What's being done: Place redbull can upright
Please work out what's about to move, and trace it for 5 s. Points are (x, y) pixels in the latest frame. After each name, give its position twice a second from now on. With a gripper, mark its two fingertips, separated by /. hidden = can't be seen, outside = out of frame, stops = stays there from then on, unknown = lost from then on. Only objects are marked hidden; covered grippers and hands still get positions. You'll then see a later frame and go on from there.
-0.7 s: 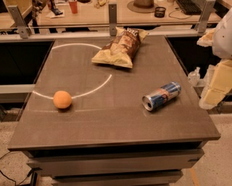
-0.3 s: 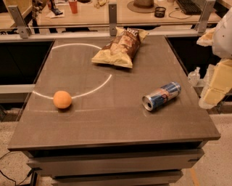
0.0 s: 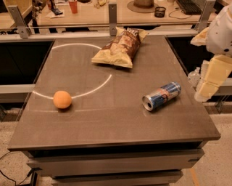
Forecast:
blue and silver Red Bull can: (162, 96) (162, 96) (162, 96) (162, 96) (162, 96) (162, 96) (162, 96) (162, 96) (161, 95) (164, 88) (176, 71)
robot gripper with yellow fingers: (191, 43)/(199, 99) (175, 46)/(187, 95) (166, 51)/(181, 97) (161, 58)/(179, 104) (154, 63)/(179, 110) (149, 69)/(178, 112) (149, 77)/(172, 110) (149, 84)/(167, 108) (150, 86)/(164, 104) (154, 81)/(164, 96) (169, 62)/(173, 78)

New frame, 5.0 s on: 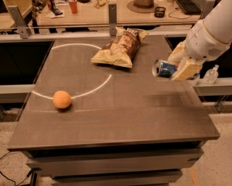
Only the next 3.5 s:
blue and silver Red Bull can: (176, 71) (180, 64) (176, 62) (168, 64) (161, 71) (159, 74) (158, 76) (156, 76)
robot gripper with yellow fingers: (169, 62)/(173, 78) (175, 56)/(176, 72) (173, 55)/(171, 69) (167, 59)/(163, 70) (162, 66)/(156, 77) (160, 68)/(154, 79) (159, 71)/(152, 81) (157, 71)/(150, 82)

